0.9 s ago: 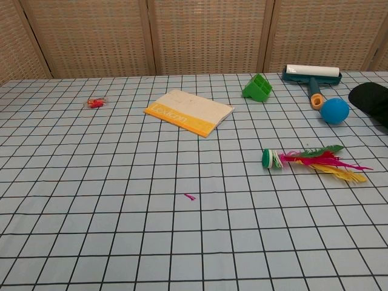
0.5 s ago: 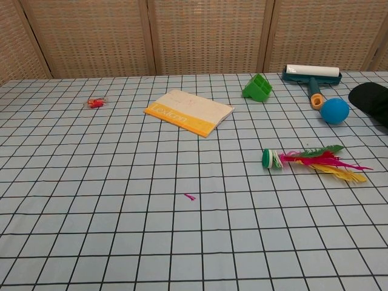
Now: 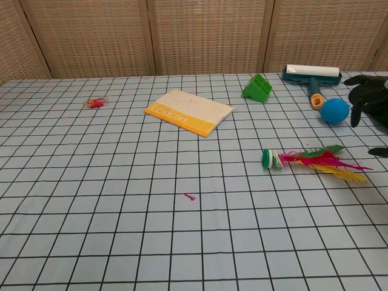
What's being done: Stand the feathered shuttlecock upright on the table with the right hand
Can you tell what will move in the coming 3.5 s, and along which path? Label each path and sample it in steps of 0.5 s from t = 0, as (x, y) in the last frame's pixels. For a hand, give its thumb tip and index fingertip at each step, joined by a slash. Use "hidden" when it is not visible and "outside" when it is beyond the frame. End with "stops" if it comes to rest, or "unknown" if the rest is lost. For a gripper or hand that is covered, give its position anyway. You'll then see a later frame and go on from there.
colorful feathered shuttlecock: (312, 161) (312, 161) (313, 160) (310, 151) (302, 130) (288, 118) (269, 123) (263, 123)
right robot hand: (369, 152)/(353, 126) (344, 166)/(335, 147) (338, 167)/(336, 156) (336, 149)/(338, 144) (316, 117)/(317, 112) (296, 107)/(298, 102) (298, 125)/(283, 92) (307, 132)/(267, 56)

